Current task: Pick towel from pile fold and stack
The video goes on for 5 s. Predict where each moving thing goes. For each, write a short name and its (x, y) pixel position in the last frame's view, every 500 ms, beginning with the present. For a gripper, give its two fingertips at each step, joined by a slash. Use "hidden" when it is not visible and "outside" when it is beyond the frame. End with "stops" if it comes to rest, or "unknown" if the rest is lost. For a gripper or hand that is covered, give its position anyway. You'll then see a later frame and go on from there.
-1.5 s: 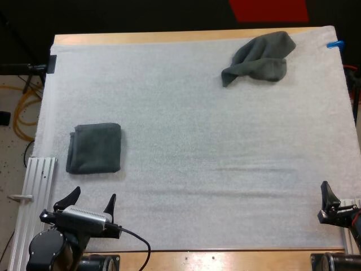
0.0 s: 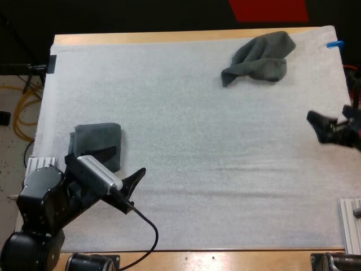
dark grey towel: (261, 58) (261, 58) (261, 58) (260, 58) (260, 58) (260, 58) (260, 76) (262, 152) (221, 185) (210, 187) (207, 186)
robot's left gripper: (117, 152)/(142, 169) (121, 145)/(146, 161) (124, 144)/(148, 159) (127, 146)/(150, 160) (127, 145)/(150, 159) (127, 144)/(150, 159) (134, 154)/(155, 168) (132, 168)/(151, 186) stops
robot's right gripper: (311, 118)/(347, 103) (313, 68)/(348, 60) (275, 65)/(304, 61) (270, 69)/(291, 71) (277, 71)/(281, 71) (282, 29)/(283, 29) (291, 51)/(292, 50) (270, 138)/(271, 137) (203, 176)/(205, 174) (197, 177)/(219, 150) (220, 168)/(242, 151)

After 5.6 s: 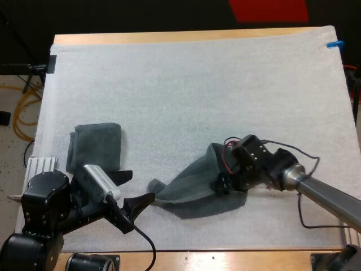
dark grey towel: (207, 186) (206, 186) (207, 146) (211, 110) (201, 144) (195, 155) (193, 159) (193, 158) (203, 146) (240, 107) (232, 139)
robot's left gripper: (132, 178)/(151, 195) (132, 177)/(151, 195) (132, 177)/(151, 195) (132, 177)/(151, 195) (132, 177)/(151, 195) (133, 179)/(152, 196) (133, 180)/(152, 196) (126, 185)/(148, 198) (121, 187)/(144, 200) stops
robot's right gripper: (217, 187)/(232, 178) (211, 189)/(225, 184) (212, 153)/(214, 152) (229, 93)/(230, 92) (183, 161)/(199, 135) (198, 160)/(220, 139) (202, 179)/(222, 159) (205, 181)/(215, 170) (210, 156)/(210, 156) (270, 86)/(271, 86) (187, 161)/(187, 161)

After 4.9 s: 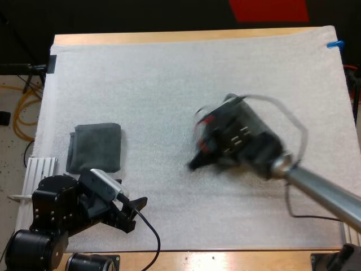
dark grey towel: (239, 133) (205, 161) (205, 161) (205, 161) (204, 161) (204, 161) (207, 161) (220, 159) (225, 159) stops
robot's left gripper: (121, 185)/(144, 198) (121, 185)/(144, 198) (121, 185)/(144, 198) (121, 185)/(145, 198) (121, 185)/(145, 198) (121, 185)/(145, 198) (130, 190)/(152, 206) (177, 193)/(194, 215) (189, 187)/(206, 207) (200, 185)/(216, 203) (205, 189)/(212, 197)
robot's right gripper: (201, 142)/(201, 142) (160, 178)/(164, 172) (167, 151)/(181, 131) (240, 122)/(259, 111) (245, 145)/(262, 134) (241, 154)/(257, 144) (251, 151)/(252, 151) (273, 153)/(273, 152) stops

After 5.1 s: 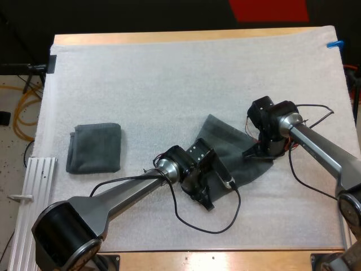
dark grey towel: (226, 159) (226, 156) (227, 154) (228, 152) (229, 152) (230, 151) (231, 150) (252, 145) (274, 140) (274, 140) (243, 146)
robot's left gripper: (205, 190)/(211, 197) (213, 189)/(213, 189) (220, 179)/(220, 179) (227, 188)/(236, 207) (222, 188)/(232, 205) (225, 195)/(226, 198) (224, 197)/(224, 197) (220, 198)/(220, 198) (216, 178)/(216, 178) (176, 140)/(176, 140) (150, 135)/(169, 153)
robot's right gripper: (274, 155)/(275, 154) (274, 153)/(275, 153) (273, 133)/(274, 132) (269, 138)/(270, 137) (271, 137)/(272, 136) (275, 135)/(276, 134) (277, 133)/(278, 132) (290, 132)/(291, 132) (300, 126)/(301, 126) (345, 79)/(347, 78) (232, 116)/(233, 115)

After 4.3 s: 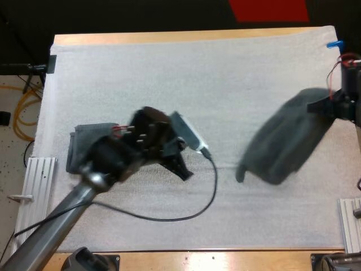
dark grey towel: (287, 137) (255, 144) (224, 150) (212, 154) (212, 157) (212, 160) (212, 160) (217, 166) (228, 184) (235, 170) (232, 136)
robot's left gripper: (188, 145)/(188, 145) (153, 132)/(169, 147) (135, 137)/(157, 153) (122, 133)/(146, 147) (128, 148)/(150, 160) (135, 152)/(156, 164) (135, 152)/(156, 164) (136, 152)/(157, 164) (139, 152)/(160, 164) stops
robot's right gripper: (338, 98)/(340, 98) (282, 87)/(284, 86) (190, 143)/(191, 142) (181, 159)/(197, 134) (228, 135)/(244, 122) (234, 164)/(249, 156) (225, 164)/(238, 159) (249, 169)/(249, 168) (260, 224)/(261, 224) (251, 176)/(252, 176) (233, 80)/(233, 79)

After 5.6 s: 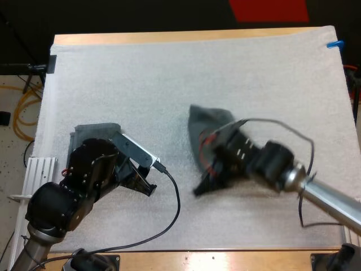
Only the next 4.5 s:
dark grey towel: (217, 145) (211, 163) (204, 181) (201, 188) (201, 188) (201, 186) (206, 181) (225, 174) stops
robot's left gripper: (132, 149)/(154, 160) (130, 148)/(152, 160) (130, 148)/(152, 160) (133, 151)/(154, 163) (133, 164)/(153, 176) (133, 164)/(153, 176) (145, 171)/(162, 186) (186, 188)/(197, 209) (205, 207)/(213, 229) (212, 221)/(217, 242)
robot's right gripper: (205, 174)/(205, 174) (187, 194)/(189, 190) (196, 178)/(215, 160) (228, 179)/(240, 171) (252, 210)/(264, 201) (242, 204)/(251, 197) (255, 181)/(256, 181) (276, 170)/(277, 170) stops

